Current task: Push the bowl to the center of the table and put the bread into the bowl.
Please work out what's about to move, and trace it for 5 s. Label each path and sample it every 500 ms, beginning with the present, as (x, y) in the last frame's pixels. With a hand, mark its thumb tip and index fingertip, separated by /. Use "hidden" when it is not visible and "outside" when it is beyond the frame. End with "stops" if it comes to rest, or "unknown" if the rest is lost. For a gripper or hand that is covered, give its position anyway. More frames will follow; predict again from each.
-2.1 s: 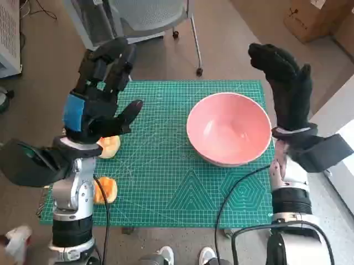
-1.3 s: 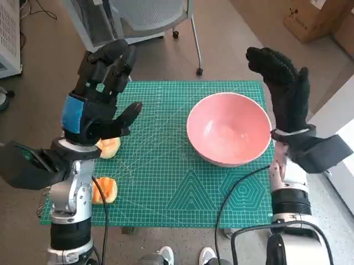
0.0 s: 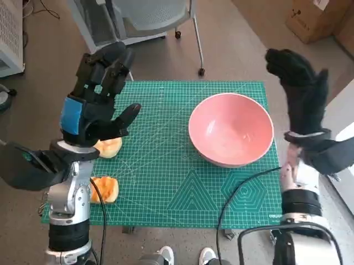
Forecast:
pink bowl: (229, 130) (229, 130) (229, 130) (224, 131) (215, 133) (206, 135) (199, 137) (194, 139) (188, 140) stops
hand on the left: (139, 105)/(131, 51) (139, 106)/(131, 51) (138, 105)/(130, 50) (137, 106)/(127, 52) (135, 108)/(124, 55) (133, 110)/(120, 58) (130, 112)/(117, 61) stops
hand on the right: (325, 71)/(268, 52) (351, 72)/(301, 56) (337, 82)/(296, 75) (316, 87)/(282, 85) (291, 88)/(262, 89) (265, 89)/(241, 92) (250, 88)/(228, 92) (244, 88)/(222, 92) (238, 86)/(215, 91) (236, 83)/(214, 87) (243, 71)/(219, 75)

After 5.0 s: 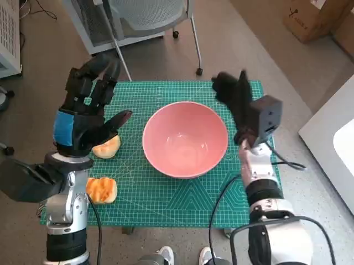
long bread roll: (92, 190) (92, 190) (92, 190) (92, 190) (92, 190) (92, 190) (92, 190) (92, 190) (92, 190) (92, 188) (93, 180)
hand on the left: (131, 112)/(118, 60) (129, 112)/(117, 61) (117, 114)/(100, 56) (96, 155)/(95, 84) (91, 194)/(107, 117) (88, 199)/(109, 136) (85, 203)/(111, 155) (84, 206)/(113, 170) (88, 205)/(114, 174) (89, 202)/(114, 174) (90, 194)/(114, 166)
hand on the right: (243, 71)/(219, 75) (277, 47)/(231, 40) (295, 53)/(236, 37) (301, 56)/(242, 39) (294, 57)/(236, 43) (292, 57)/(235, 43) (291, 58)/(234, 44) stops

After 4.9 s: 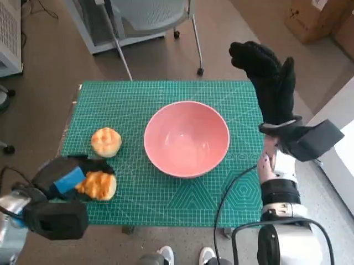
long bread roll: (92, 184) (104, 151) (158, 122) (181, 124) (184, 135) (180, 150) (186, 147) (192, 141) stops
hand on the left: (88, 198)/(113, 171) (101, 165)/(126, 135) (151, 134)/(182, 109) (172, 135)/(206, 111) (174, 141)/(210, 109) (158, 140)/(194, 97) (123, 139)/(153, 88) (94, 150)/(116, 97) (96, 157)/(115, 108) (103, 155)/(122, 110) (106, 154)/(126, 116)
hand on the right: (290, 59)/(232, 45) (288, 61)/(232, 48) (290, 61)/(233, 47) (300, 64)/(242, 49) (308, 68)/(250, 51) (305, 68)/(247, 52) (300, 67)/(243, 51) (299, 68)/(241, 52) (298, 66)/(240, 51) (298, 65)/(240, 51) (303, 65)/(244, 50)

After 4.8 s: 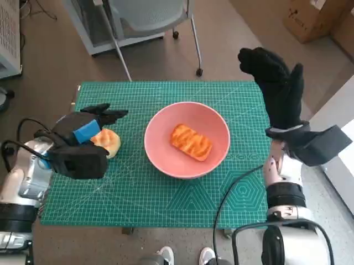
round bread bun: (105, 144) (105, 144) (105, 144) (105, 144) (105, 129) (120, 108) (158, 112) (183, 127) (179, 140) (167, 156) (186, 160)
hand on the left: (107, 153)/(127, 112) (105, 155)/(126, 121) (104, 155)/(122, 129) (105, 154)/(121, 133) (103, 141)/(121, 121) (120, 124)/(138, 97) (153, 128)/(177, 103) (176, 141)/(202, 120) (178, 145)/(207, 118) (175, 146)/(211, 105) (159, 129)/(182, 71)
hand on the right: (299, 65)/(241, 51) (306, 65)/(247, 50) (306, 65)/(247, 50) (306, 65)/(247, 50) (304, 65)/(245, 50) (303, 66)/(245, 51) (302, 67)/(244, 52) (303, 67)/(245, 52) (305, 68)/(247, 53) (306, 69)/(247, 53) (309, 68)/(249, 51)

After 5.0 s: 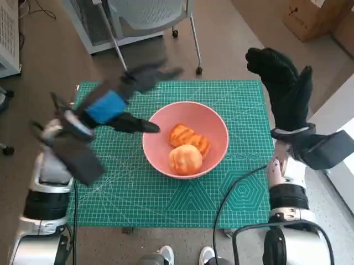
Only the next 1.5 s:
hand on the left: (159, 129)/(182, 71) (123, 105)/(111, 21) (123, 107)/(107, 25) (123, 108)/(105, 28)
hand on the right: (309, 68)/(249, 51) (306, 60)/(247, 44) (304, 58)/(244, 42) (303, 57)/(242, 41)

